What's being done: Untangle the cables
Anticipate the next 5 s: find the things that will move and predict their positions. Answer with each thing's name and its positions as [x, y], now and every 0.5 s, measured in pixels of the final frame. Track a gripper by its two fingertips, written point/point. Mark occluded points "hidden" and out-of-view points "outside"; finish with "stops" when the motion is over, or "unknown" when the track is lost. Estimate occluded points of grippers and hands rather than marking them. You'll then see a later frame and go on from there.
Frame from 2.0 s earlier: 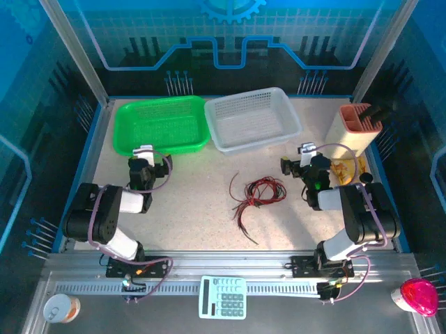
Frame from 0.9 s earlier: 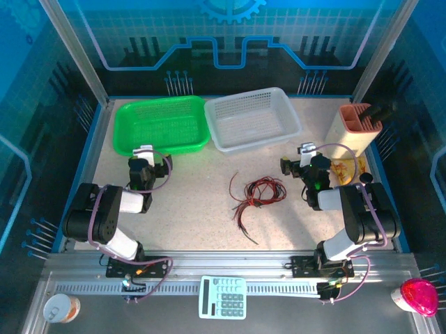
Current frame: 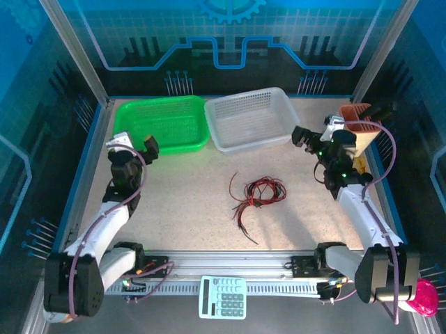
white plastic basket: [253, 120] [253, 120] [253, 120] [257, 114] [259, 111] [261, 108] [264, 106] stops
red and black cable bundle: [257, 200] [257, 200] [257, 200] [257, 200] [257, 200] [257, 200] [257, 200] [256, 200] [254, 200] [244, 175] [236, 187]
thin red cable: [257, 195] [257, 195] [257, 195] [257, 195] [257, 195] [257, 195] [257, 195] [256, 195] [254, 195] [243, 169] [236, 182]
thin black cable: [259, 201] [259, 201] [259, 201] [259, 201] [259, 201] [259, 201] [259, 201] [257, 201] [256, 202] [246, 178] [237, 189]
robot's left gripper: [123, 145]/[148, 137] [135, 146]/[156, 133] [145, 161]/[164, 147] [159, 159]/[176, 145] [159, 146]/[176, 133] [157, 136]/[175, 123] [162, 137]/[181, 126] [180, 154]/[201, 147] [184, 158]/[205, 152] [190, 161]/[212, 155] [197, 159]/[217, 153]
robot's right gripper: [298, 128]/[321, 133] [234, 139]/[256, 134] [205, 177]/[220, 175] [215, 143]/[227, 146] [229, 132]/[242, 138] [237, 138]/[252, 141] [268, 174]/[285, 176] [275, 186]/[294, 189] [272, 192]/[283, 194] [254, 156]/[254, 156] [246, 170]/[249, 171]

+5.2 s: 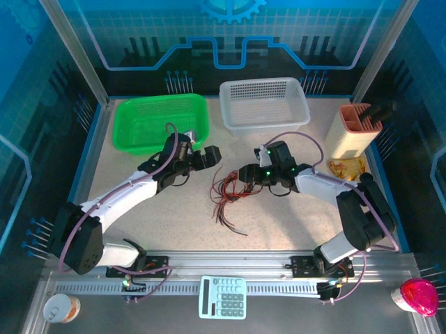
red and black cable bundle: [233, 193] [233, 193] [233, 193] [230, 191] [231, 188] [233, 185] [235, 182] [235, 177] [236, 175] [237, 178] [239, 181]
thin red cable: [233, 189] [233, 189] [233, 189] [230, 185] [231, 182] [233, 179] [236, 174] [238, 167] [240, 162] [240, 166] [241, 171]
thin black cable: [235, 196] [235, 196] [235, 196] [232, 193] [233, 190] [235, 188] [237, 185] [236, 181] [236, 177] [237, 181] [238, 184]
robot's left gripper: [197, 160]/[218, 154] [195, 169]/[216, 165] [192, 171]/[210, 170] [181, 172]/[203, 169] [187, 171]/[209, 168] [189, 173]/[210, 168] [191, 172]/[206, 163] [194, 176]/[207, 166] [192, 174]/[206, 164] stops
robot's right gripper: [239, 176]/[249, 178] [248, 177]/[260, 177] [225, 181]/[237, 179] [224, 186]/[225, 186] [239, 176]/[239, 176] [240, 180]/[240, 180] [238, 165]/[239, 165] [235, 150]/[235, 150] [232, 156]/[232, 156] [228, 173]/[240, 172] [239, 166]/[253, 163]

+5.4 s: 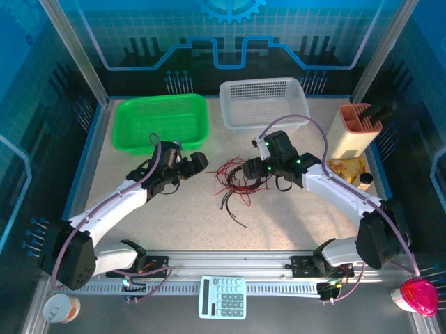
thin red cable: [241, 175] [241, 174] [240, 168] [242, 166] [240, 167] [239, 168] [239, 168] [239, 167] [237, 166] [237, 164] [236, 146]
robot's left gripper: [187, 171]/[205, 161] [185, 170]/[204, 158] [187, 169]/[204, 157] [198, 162]/[208, 144] [219, 158]/[224, 142] [222, 149]/[224, 142] [212, 142]/[214, 134] [213, 152]/[217, 137] [219, 148]/[220, 141] [219, 142]/[219, 142] [228, 110]/[228, 110]
robot's right gripper: [246, 168]/[262, 162] [245, 168]/[260, 160] [250, 163]/[250, 163] [254, 167]/[255, 166] [248, 167]/[249, 167] [250, 169]/[250, 169] [250, 170]/[251, 170] [249, 170]/[250, 170] [246, 171]/[247, 171] [247, 171]/[247, 171] [241, 171]/[248, 167]

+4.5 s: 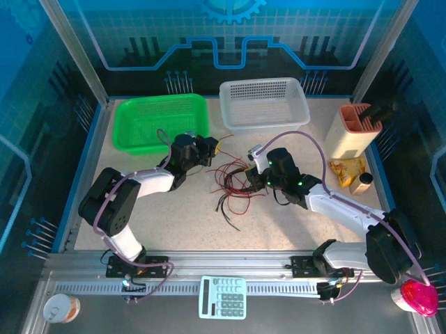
red and black cable bundle: [236, 186] [233, 186] [229, 186] [225, 185] stops
thin red cable: [237, 164] [236, 146] [235, 131] [234, 115] [227, 102] [196, 93] [166, 85] [153, 100] [157, 125] [165, 136] [165, 138]
thin black cable: [234, 189] [232, 189] [229, 187] [226, 185] stops
robot's left gripper: [219, 142]/[219, 142] [227, 112]/[227, 112] [235, 88]/[235, 88] [227, 69]/[227, 69] [222, 51]/[222, 50] [179, 41]/[179, 41] [156, 34]/[156, 34] [140, 51]/[140, 51] [158, 88]/[158, 88] [171, 117]/[172, 116] [153, 117]/[171, 110]
robot's right gripper: [247, 171]/[247, 171] [242, 171]/[248, 167] [240, 173]/[247, 170] [240, 178]/[250, 174] [240, 174]/[253, 168] [247, 174]/[264, 167] [250, 155]/[273, 148] [240, 158]/[260, 151] [237, 159]/[256, 152] stops

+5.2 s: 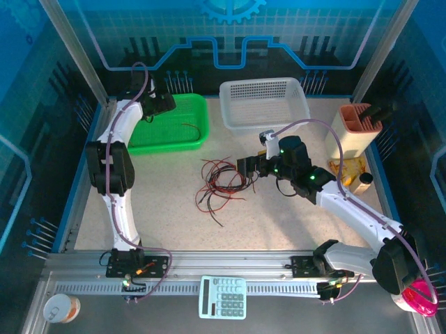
thin black cable: [224, 184] [224, 184] [224, 184] [224, 184] [224, 184] [224, 185] [224, 185] [227, 181] [228, 173] [228, 166] [223, 164]
robot's left gripper: [151, 113]/[170, 106] [159, 103]/[182, 96] [177, 145]/[198, 138] [175, 169]/[194, 159] [178, 169]/[196, 159] [179, 168]/[197, 158] [180, 169]/[198, 158] [186, 168]/[204, 160] [207, 157]/[223, 158] [224, 150]/[238, 154] [224, 167]/[236, 170]
robot's right gripper: [238, 161]/[258, 155] [240, 171]/[260, 167] [244, 170]/[259, 168] [241, 164]/[253, 162] [238, 164]/[249, 162] [240, 163]/[247, 162] [243, 166]/[244, 166] [242, 148]/[242, 148] [232, 124]/[233, 124] [230, 112]/[230, 112] [232, 110]/[232, 110]

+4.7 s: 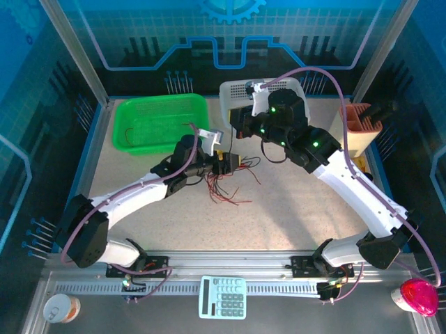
red and black cable bundle: [229, 177] [211, 188] [213, 188] [216, 186] [217, 185] [220, 187] [223, 189] stops
thin black cable: [229, 163] [224, 159] [237, 133] [253, 105] [258, 93] [266, 85] [275, 77] [275, 73] [261, 75] [248, 77] [240, 78]
robot's left gripper: [228, 155]/[240, 158] [222, 173]/[234, 176] [220, 173]/[234, 176] [219, 178]/[233, 181] [218, 177]/[233, 180] [217, 177]/[232, 180] [218, 170]/[234, 173] [218, 155]/[235, 159] [217, 156]/[235, 158] [224, 141]/[243, 144] [223, 117]/[245, 121]
robot's right gripper: [230, 112]/[230, 112] [236, 98]/[236, 98] [268, 64]/[269, 64] [304, 15]/[304, 15] outside outside outside outside outside [263, 24]/[264, 24] [267, 18]/[267, 18]

